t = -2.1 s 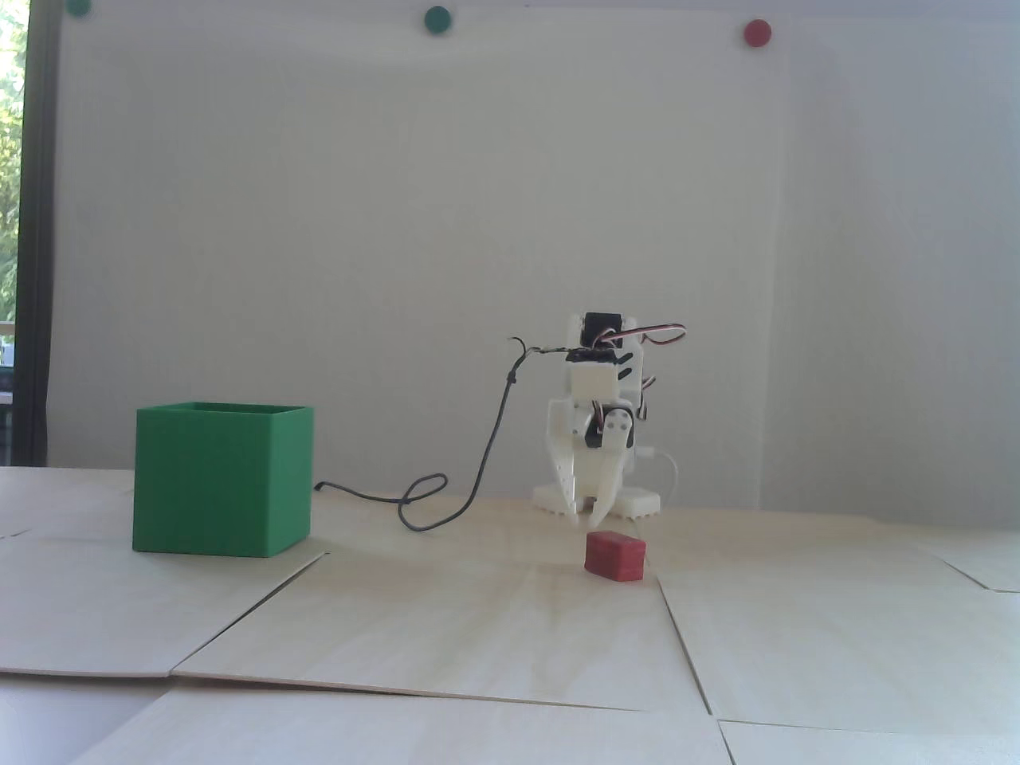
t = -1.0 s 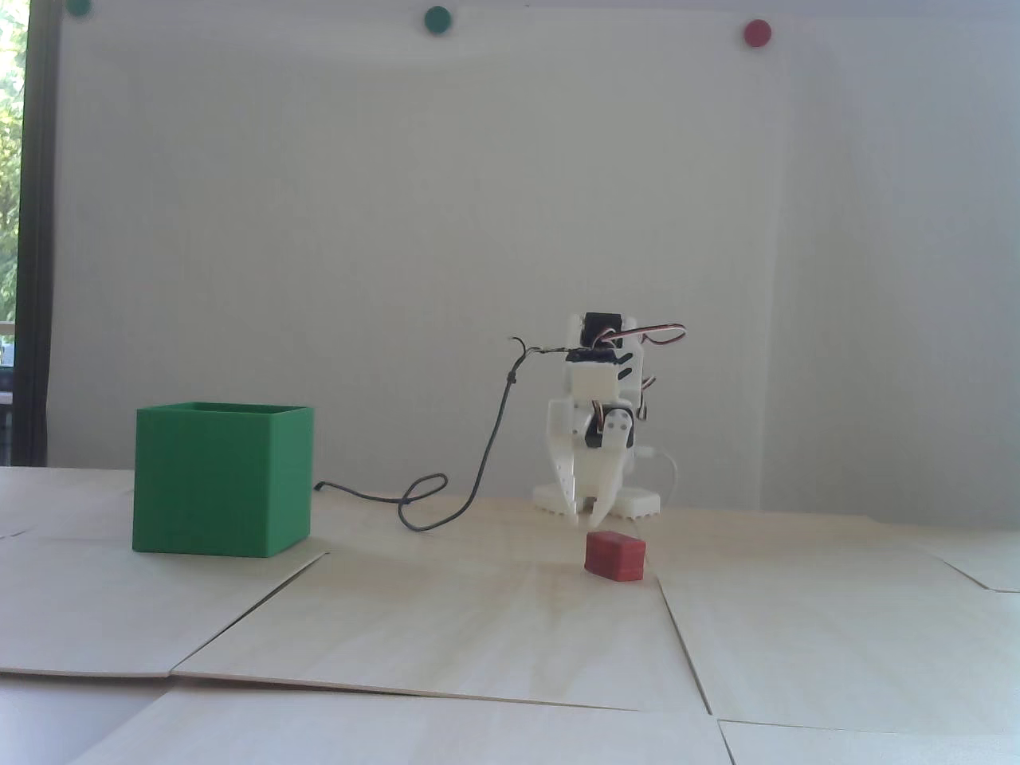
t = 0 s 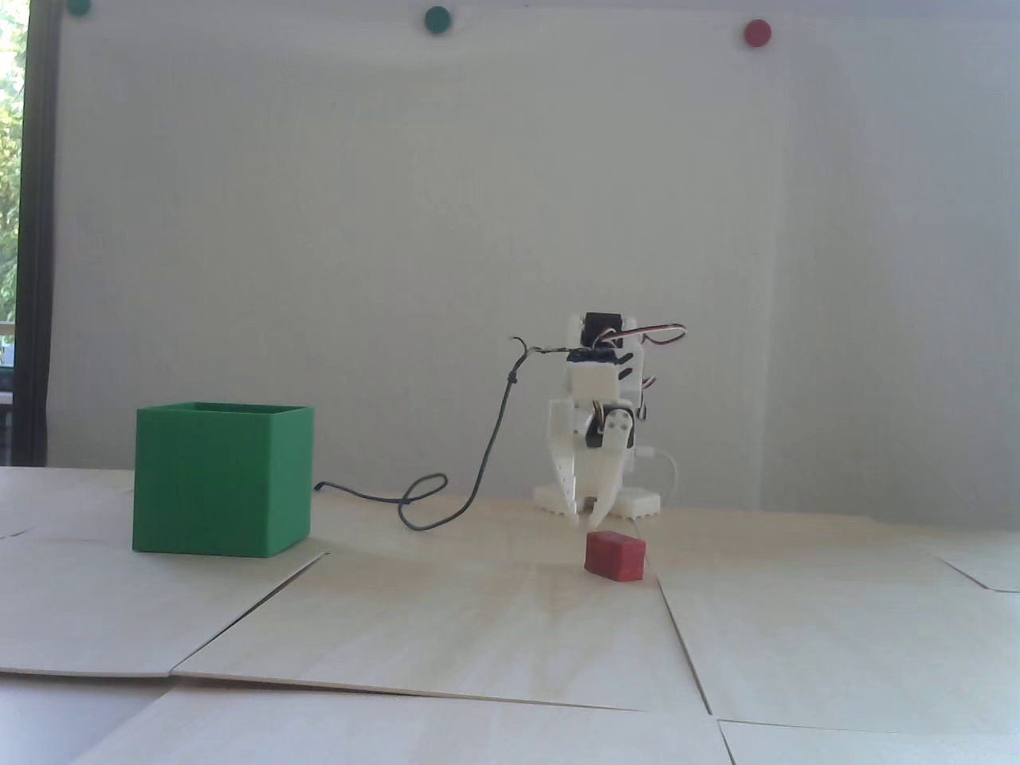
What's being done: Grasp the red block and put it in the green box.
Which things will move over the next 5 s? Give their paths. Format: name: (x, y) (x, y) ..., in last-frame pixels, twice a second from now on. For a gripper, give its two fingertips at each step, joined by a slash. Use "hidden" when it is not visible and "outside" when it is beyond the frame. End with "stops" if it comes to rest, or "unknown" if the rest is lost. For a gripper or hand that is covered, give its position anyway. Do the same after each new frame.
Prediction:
gripper: (585, 514)/(586, 514) (655, 439)/(656, 439) (720, 383)/(720, 383) (709, 442)/(710, 442) (611, 501)/(611, 501) (578, 508)/(596, 508) (603, 520)/(663, 528) (568, 534)/(629, 538) (560, 527)/(620, 529) (559, 555)/(619, 561) (559, 556)/(619, 562)

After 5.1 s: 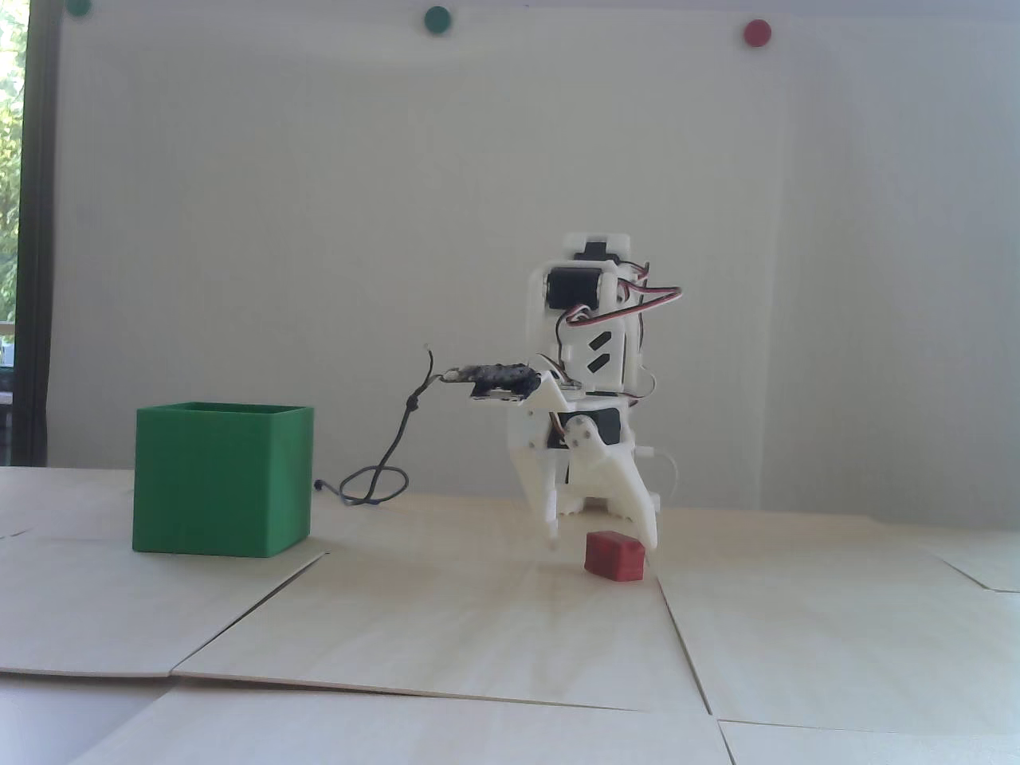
red block: (615, 556) (615, 556) (604, 554) (593, 553) (576, 547) (551, 535) (460, 430) (342, 282) (287, 247) hidden hidden
gripper: (559, 556)/(619, 562) (559, 557)/(602, 561) (559, 557)/(592, 560) (558, 554)/(603, 560) (550, 551)/(581, 557) (548, 550)/(570, 554) (453, 425)/(467, 424) (343, 281)/(348, 270) (281, 251)/(282, 237) (251, 224)/(252, 204) (278, 216)/(297, 154)

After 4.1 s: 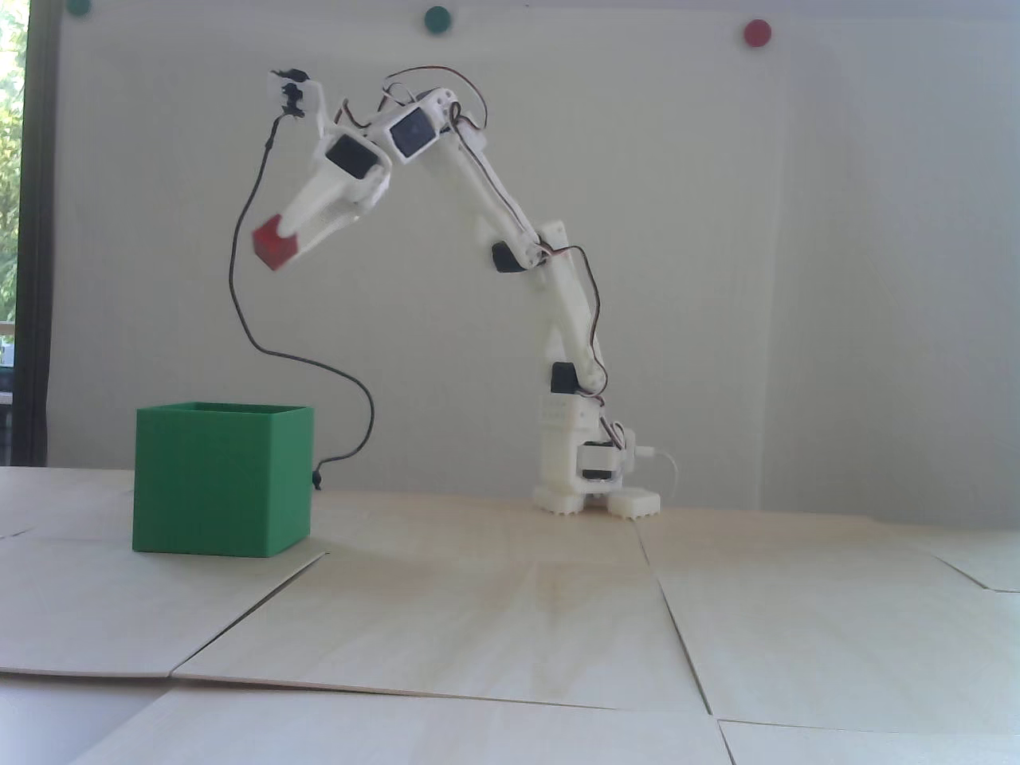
gripper: (267, 240)/(267, 225) (253, 223)/(255, 188) (278, 216)/(298, 153) (323, 245)/(331, 233) (487, 288)/(487, 288) (594, 356)/(594, 356) (625, 393)/(626, 393) (608, 463)/(608, 463) (598, 519)/(598, 519) stops

